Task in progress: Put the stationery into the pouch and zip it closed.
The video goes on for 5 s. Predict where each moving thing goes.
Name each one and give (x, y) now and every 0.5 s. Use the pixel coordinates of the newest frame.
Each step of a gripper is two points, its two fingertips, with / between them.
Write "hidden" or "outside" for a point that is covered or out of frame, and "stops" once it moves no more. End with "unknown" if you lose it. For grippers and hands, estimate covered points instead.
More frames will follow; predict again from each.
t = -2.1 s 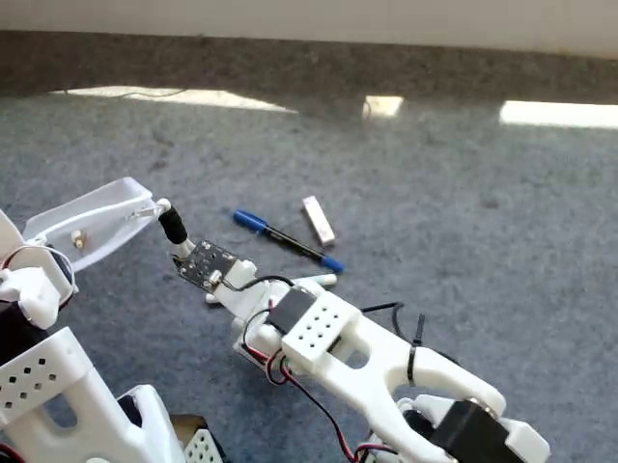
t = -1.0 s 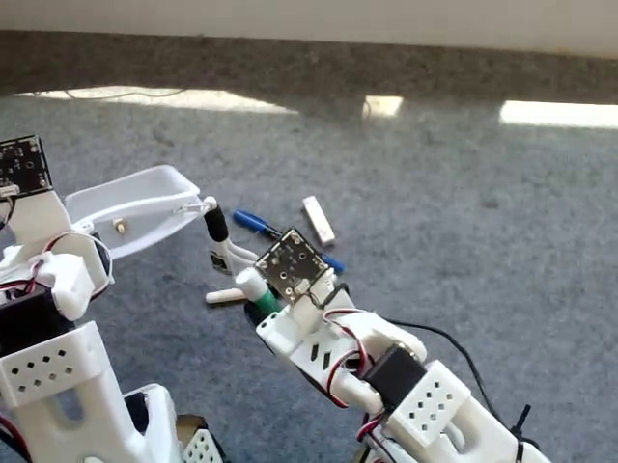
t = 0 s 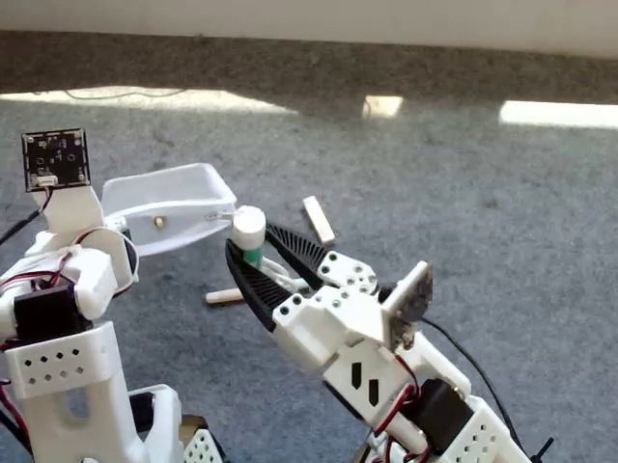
translucent zipper pouch: (168, 207) (173, 209) (178, 211) (182, 212) (182, 212) (184, 211) (182, 211) (172, 211) (162, 212) (157, 210) (155, 207)
green and white glue stick: (249, 237) (222, 226) (195, 214) (173, 205) (172, 208) (172, 210) (170, 211) (160, 211) (150, 211) (144, 211) (143, 209)
wooden pencil: (159, 221) (169, 221) (178, 222) (186, 222) (187, 221) hidden hidden hidden hidden hidden hidden
left gripper: (116, 228)/(124, 231) (117, 222)/(125, 226) (119, 217)/(126, 220) (120, 212)/(127, 216) (120, 212)/(128, 216) (123, 212)/(131, 216) (120, 213)/(128, 217) (109, 215)/(117, 220) (98, 218)/(106, 222) (91, 219)/(99, 224) (91, 215)/(99, 220)
right gripper: (228, 240)/(263, 225) (201, 228)/(235, 212) (174, 216)/(207, 200) (153, 206)/(185, 190) (152, 208)/(183, 189) (148, 211)/(177, 185) (162, 214)/(191, 183) (196, 213)/(228, 184) (231, 211)/(265, 186) (276, 187)/(311, 172) (286, 188)/(322, 177)

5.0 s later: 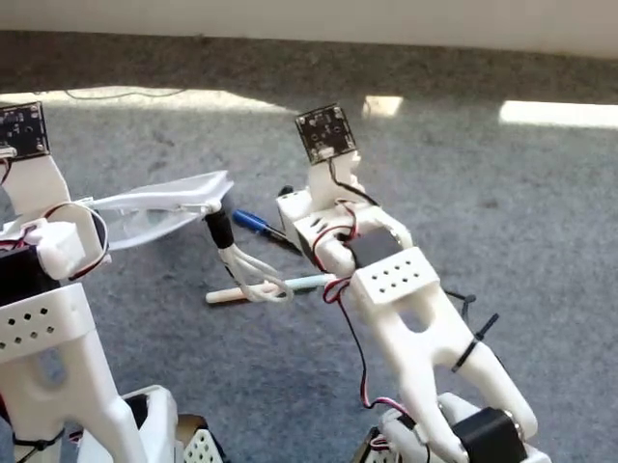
translucent zipper pouch: (155, 207) (163, 211) (154, 214) (147, 222) stops
green and white glue stick: (143, 209) (155, 208) (141, 216) (136, 220) stops
white rectangular eraser: hidden hidden hidden hidden hidden hidden (313, 224) (303, 228) hidden hidden (284, 205)
left gripper: (91, 215)/(99, 220) (99, 211)/(107, 215) (94, 215)/(102, 219) (91, 225)/(99, 230) (91, 228)/(99, 232) stops
right gripper: (286, 188)/(322, 177) (290, 206)/(324, 193) (292, 211)/(324, 198) (293, 214)/(326, 200) (295, 214)/(328, 202) (299, 221)/(330, 210) (304, 226)/(322, 219) (294, 229)/(311, 222) (287, 226)/(305, 218) (283, 219)/(301, 210) (274, 210)/(294, 199)

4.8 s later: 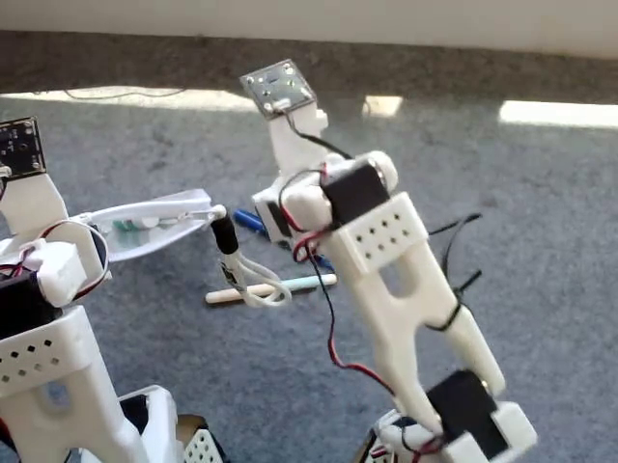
white rectangular eraser: hidden (262, 210) (226, 234) (193, 238) (161, 221) (142, 212) (143, 215) (146, 215) (146, 214) (126, 230) (124, 230)
right gripper: (281, 214)/(299, 205) (248, 213)/(270, 199) (208, 234)/(230, 216) (174, 238)/(195, 217) (143, 221)/(163, 200) (124, 212)/(144, 192) (126, 215)/(145, 195) (128, 214)/(149, 192) (135, 215)/(162, 180) (146, 227)/(174, 191) (185, 244)/(211, 211)

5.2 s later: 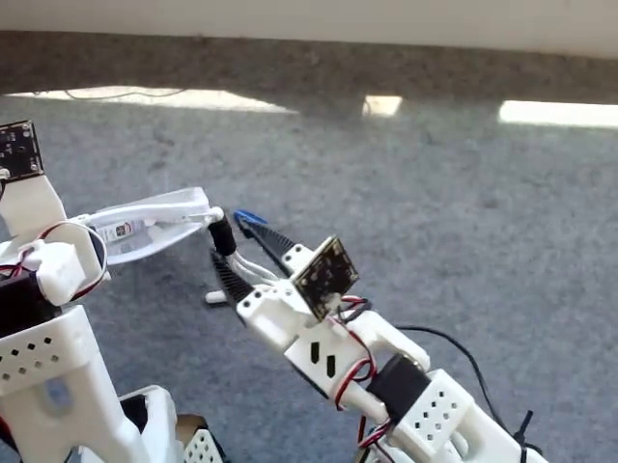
translucent zipper pouch: (141, 225) (119, 224) (97, 224) (88, 224) (88, 224) (88, 224) (90, 224) (98, 224) (110, 223) (127, 218) (158, 219)
white rectangular eraser: (124, 231) (101, 232) (79, 234) (71, 234) (71, 234) (71, 234) (71, 234) (76, 233) (83, 232) (99, 226) (122, 226)
pastel pink and blue highlighter: (271, 288) (271, 288) (271, 288) (269, 293) (266, 299) (263, 305) (265, 308) hidden (293, 249) (259, 260) (238, 287)
left gripper: (87, 232)/(95, 237) (65, 238)/(72, 244) (43, 245)/(50, 251) (35, 247)/(42, 254) (35, 247)/(42, 254) (35, 247)/(42, 254) (37, 247)/(43, 253) (46, 245)/(52, 251) (60, 241)/(67, 248) (83, 232)/(91, 237) (109, 233)/(117, 237)
right gripper: (211, 250)/(237, 217) (222, 266)/(247, 237) (232, 283)/(258, 256) (240, 294)/(262, 272) (245, 302)/(261, 284) (249, 308)/(261, 295) (247, 304)/(258, 292) (246, 271)/(259, 261) (270, 236)/(289, 229) (237, 251)/(256, 238) (215, 282)/(234, 269)

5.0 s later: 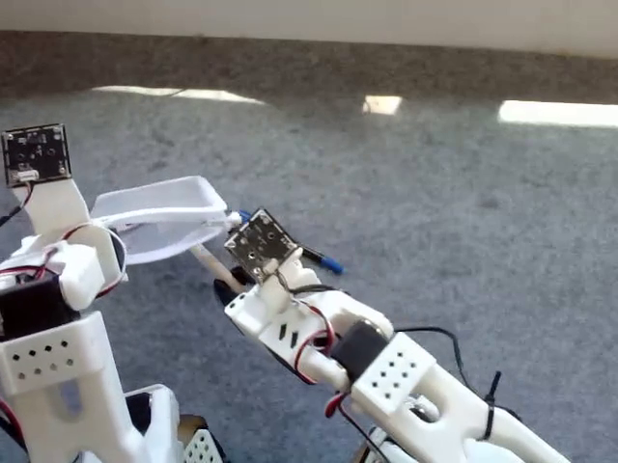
pastel pink and blue highlighter: (238, 287) (237, 283) (236, 280) (235, 277) (234, 257) (232, 236) (221, 234) (210, 248) (200, 263) stops
right gripper: (215, 282)/(234, 269) (215, 280)/(234, 267) (215, 278)/(234, 265) (214, 276)/(235, 263) (221, 256)/(240, 243) (221, 234)/(238, 218) (211, 234)/(228, 215) (193, 244)/(217, 216) (176, 255)/(206, 217) (216, 253)/(244, 220) (274, 263)/(290, 248)

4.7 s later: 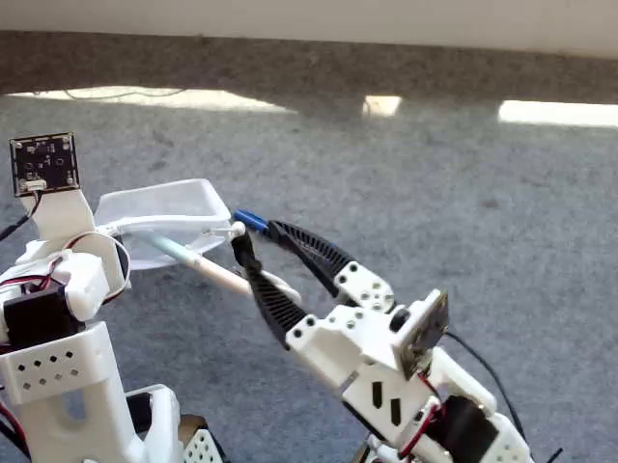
translucent zipper pouch: (162, 223) (162, 223) (162, 223) (162, 223) (162, 223) (143, 226) (119, 230) (96, 235) stops
pastel pink and blue highlighter: (201, 264) (202, 265) (201, 265) (168, 243) (156, 239) (136, 242) (113, 244) (91, 247) stops
blue and black marker pen: (288, 241) (288, 241) (288, 241) (288, 241) (288, 241) (288, 241) (288, 241) (288, 241) (288, 241) (287, 244) (293, 255)
left gripper: (113, 239)/(121, 243) (113, 239)/(121, 243) (113, 239)/(121, 243) (113, 239)/(121, 243) (113, 239)/(121, 243) (95, 244)/(102, 249) (72, 251)/(80, 256) (50, 257)/(57, 264) (45, 259)/(52, 266) stops
right gripper: (239, 253)/(267, 224) (296, 269)/(305, 264) (272, 300)/(279, 294) (207, 271)/(212, 264) (198, 262)/(202, 255) (217, 257)/(224, 247) (239, 250)/(250, 237) (261, 243)/(276, 228) (265, 247)/(283, 227) (267, 251)/(284, 231) (272, 252)/(280, 241)

